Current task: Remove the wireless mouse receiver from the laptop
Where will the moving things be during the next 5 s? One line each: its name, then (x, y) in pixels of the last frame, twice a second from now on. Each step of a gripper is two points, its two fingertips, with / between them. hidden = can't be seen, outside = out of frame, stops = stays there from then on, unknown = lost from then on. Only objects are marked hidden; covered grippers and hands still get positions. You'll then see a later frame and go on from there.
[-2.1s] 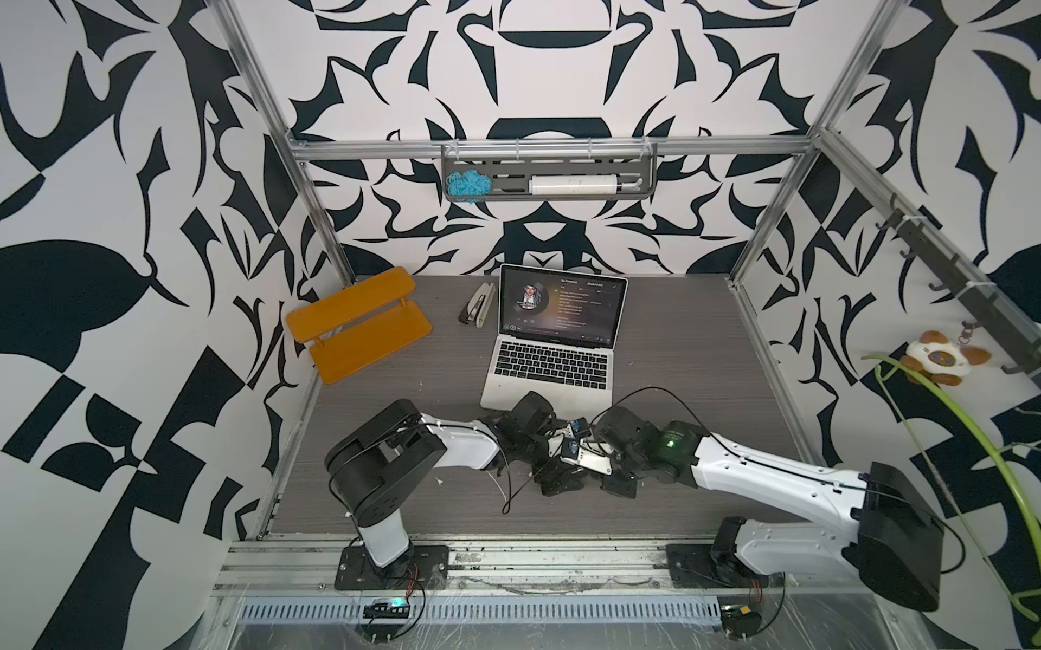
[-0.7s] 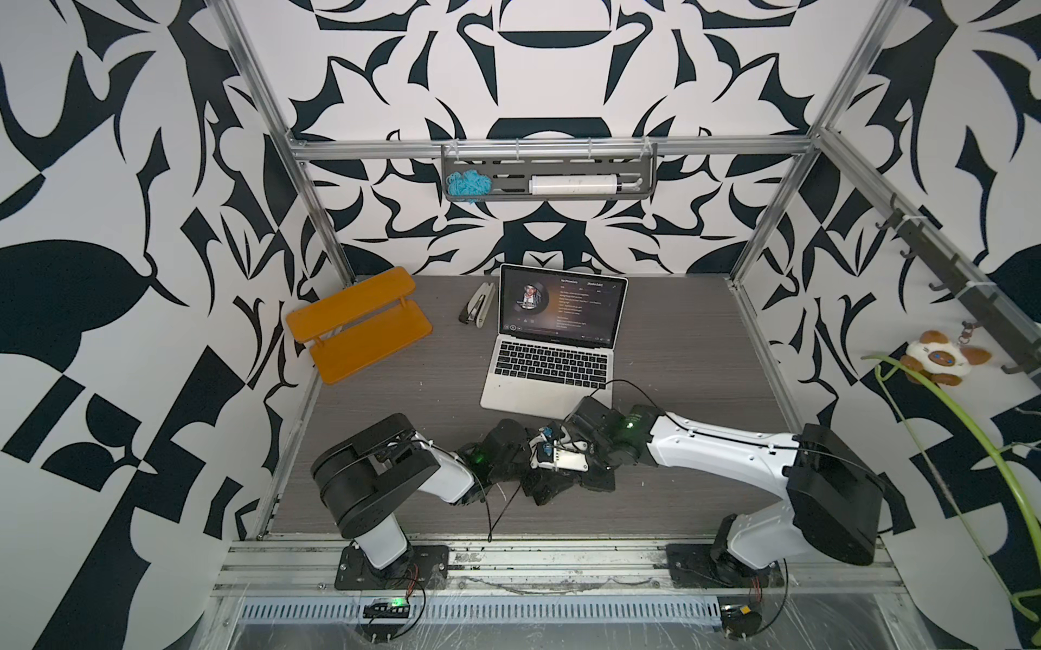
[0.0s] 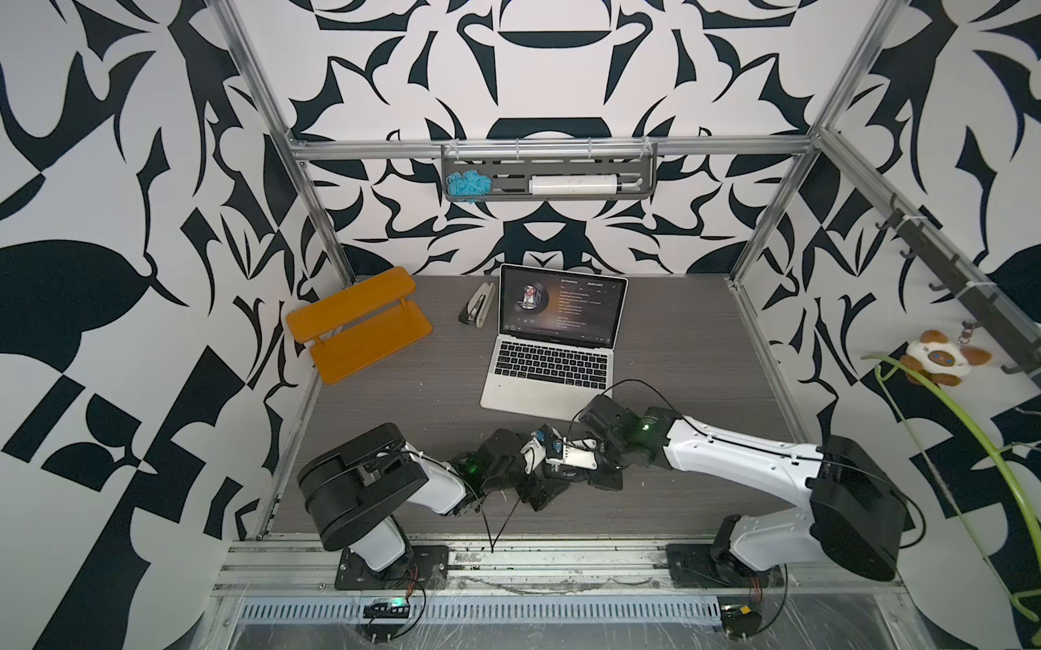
robot's left gripper: (545, 451)/(567, 485) (539, 448)/(564, 479) (535, 444)/(561, 474) (534, 443)/(561, 472) (546, 450)/(572, 481) (524, 465)/(557, 489) (480, 446)/(518, 458) (502, 454)/(538, 472) stops
robot's right gripper: (581, 475)/(581, 468) (576, 473)/(575, 467) (572, 472)/(572, 466) (571, 481)/(571, 459) (577, 490)/(581, 468) (581, 491)/(585, 467) (583, 496)/(585, 471) (591, 507)/(592, 482) (589, 509)/(590, 485) (586, 501)/(587, 489) (586, 492)/(587, 483)

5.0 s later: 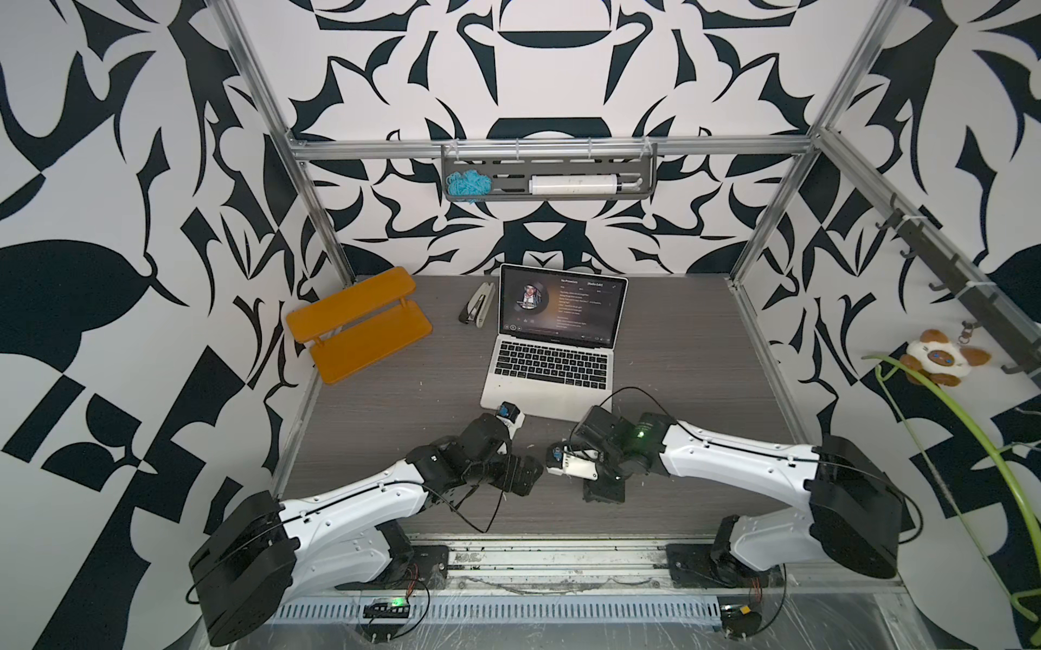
robot's left gripper: (506, 454)/(541, 469) (514, 445)/(547, 460) (508, 446)/(541, 459) (507, 446)/(539, 458) (505, 447)/(538, 460) (506, 450)/(539, 462) (506, 449)/(539, 461) (505, 450)/(537, 463) (510, 450)/(542, 464) (572, 478)/(596, 511) (585, 482)/(605, 514)
robot's right gripper: (586, 492)/(587, 483) (596, 508)/(594, 487) (597, 507)/(592, 486) (595, 503)/(592, 491) (591, 496)/(590, 491) (600, 512)/(596, 491) (598, 503)/(596, 492) (596, 495)/(596, 493) (574, 469)/(583, 440) (612, 386)/(645, 386) (610, 396)/(640, 399)

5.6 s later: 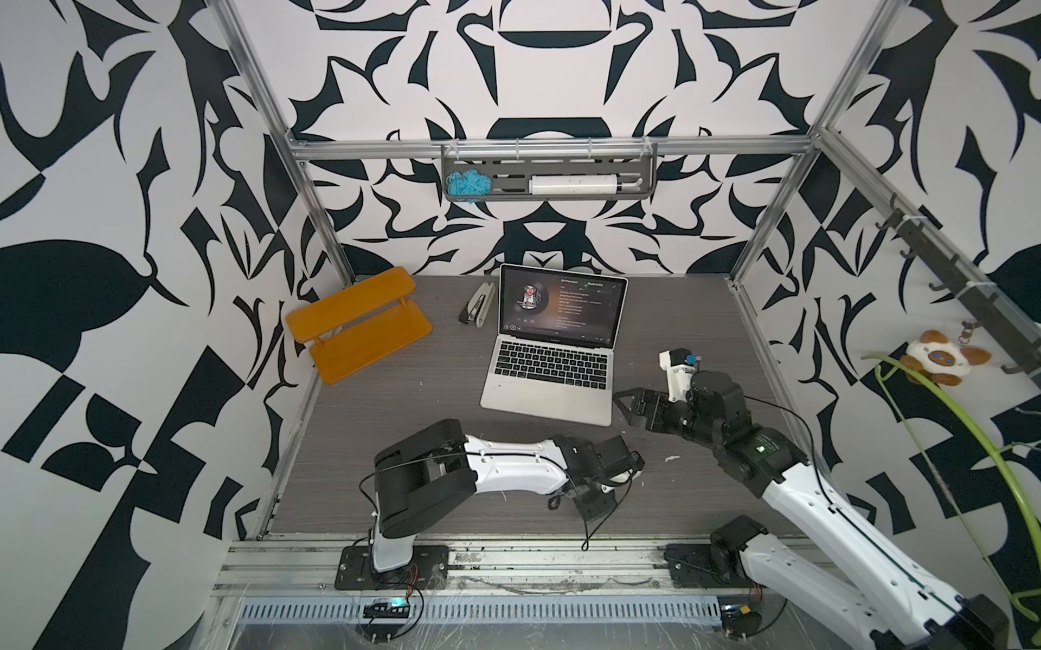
robot's left gripper: (593, 490)/(603, 511) (598, 502)/(602, 510) (584, 491)/(587, 496) (548, 463)/(563, 479) (531, 449)/(549, 462) (527, 452)/(545, 465) (529, 451)/(547, 464) (527, 454)/(545, 467) (534, 459)/(551, 471) (549, 468)/(564, 479) (568, 480)/(584, 492)
robot's right gripper: (616, 397)/(644, 400) (617, 397)/(645, 401) (617, 400)/(646, 405) (610, 454)/(640, 456) (598, 482)/(621, 475) (597, 487)/(617, 480) (601, 492)/(614, 487) (602, 493)/(612, 490) (598, 484)/(603, 483) (599, 477)/(600, 477) (600, 474)/(618, 470)

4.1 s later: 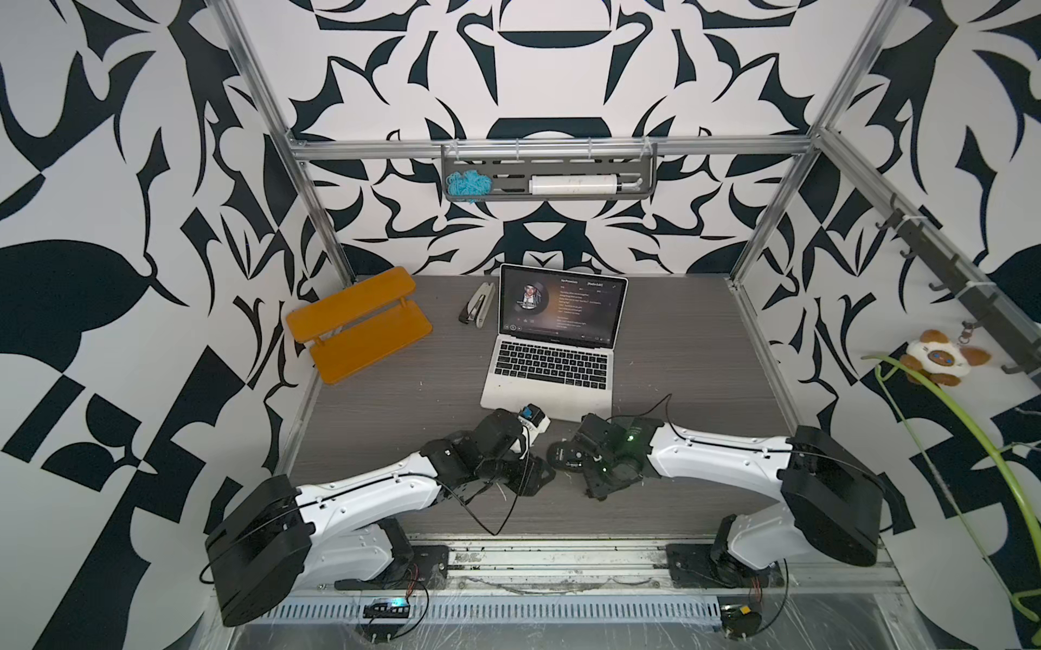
robot's left gripper: (537, 462)/(553, 473) (554, 467)/(570, 477) (575, 487)/(591, 502) (583, 477)/(599, 497) (582, 479)/(596, 501) (582, 483)/(597, 506) (584, 484)/(599, 506) (586, 485)/(601, 504) (589, 488)/(605, 507) (592, 490)/(607, 507) (596, 493)/(607, 504)
robot's right gripper: (598, 483)/(602, 481) (602, 478)/(603, 478) (605, 468)/(628, 466) (619, 450)/(650, 453) (624, 456)/(655, 459) (625, 458)/(656, 461) (628, 459)/(659, 462) (629, 457)/(660, 461) stops

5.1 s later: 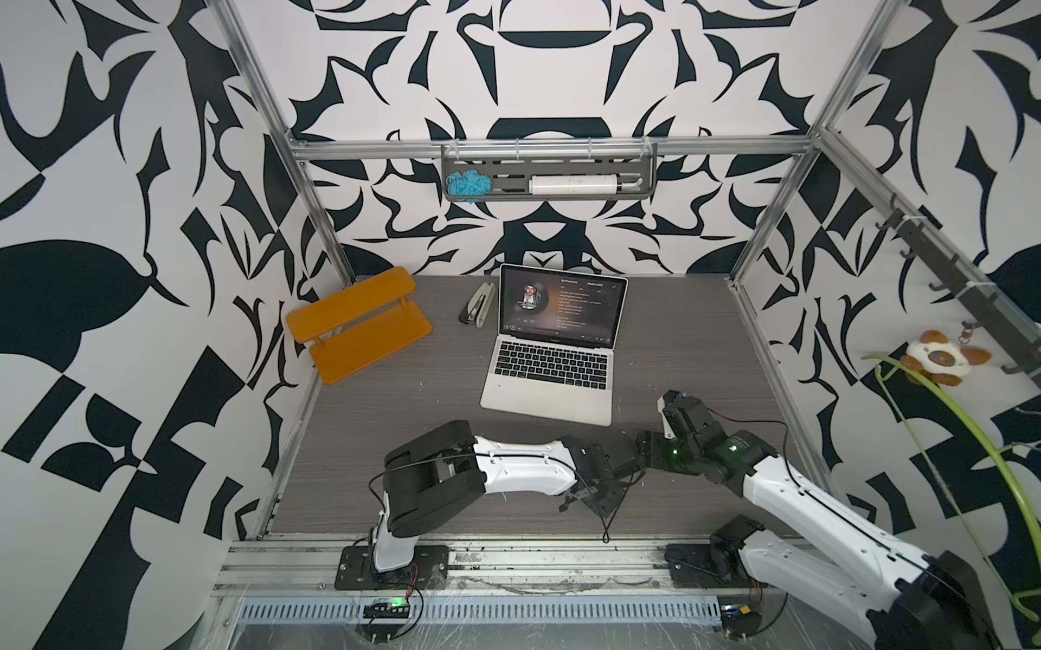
robot's left gripper: (599, 494)/(608, 503) (608, 498)/(610, 500) (598, 497)/(606, 506) (592, 489)/(611, 510) (588, 487)/(616, 517) (592, 485)/(625, 521) (601, 480)/(632, 512) (631, 491)/(660, 529) (620, 495)/(640, 519) (605, 486)/(625, 506) (598, 494)/(617, 513)
robot's right gripper: (630, 450)/(660, 454) (632, 454)/(662, 460) (625, 460)/(654, 465) (625, 463)/(654, 469) (629, 468)/(658, 474) (636, 470)/(666, 475) (646, 446)/(674, 453) (651, 406)/(674, 416) (646, 407)/(667, 416) stops

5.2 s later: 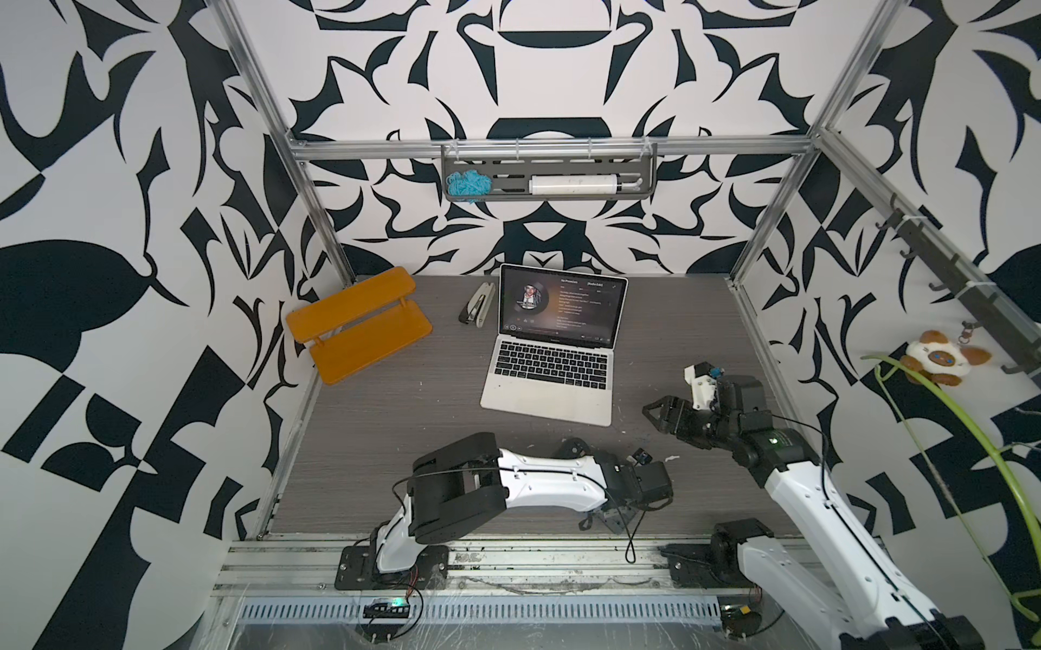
robot's left gripper: (598, 494)/(615, 511) (603, 493)/(616, 506) (608, 492)/(612, 496) (600, 494)/(603, 496) (571, 477)/(595, 491) (533, 453)/(556, 460) (531, 455)/(554, 460) (528, 456)/(551, 460) (529, 459)/(551, 463) (532, 460)/(554, 464) (569, 488)/(591, 498)
robot's right gripper: (644, 410)/(665, 419) (644, 409)/(664, 418) (642, 410)/(661, 419) (641, 415)/(659, 424) (612, 475)/(636, 478) (597, 476)/(621, 471) (602, 483)/(622, 477) (603, 483)/(618, 479) (601, 490)/(622, 483) (606, 485)/(613, 483) (605, 469)/(605, 469)

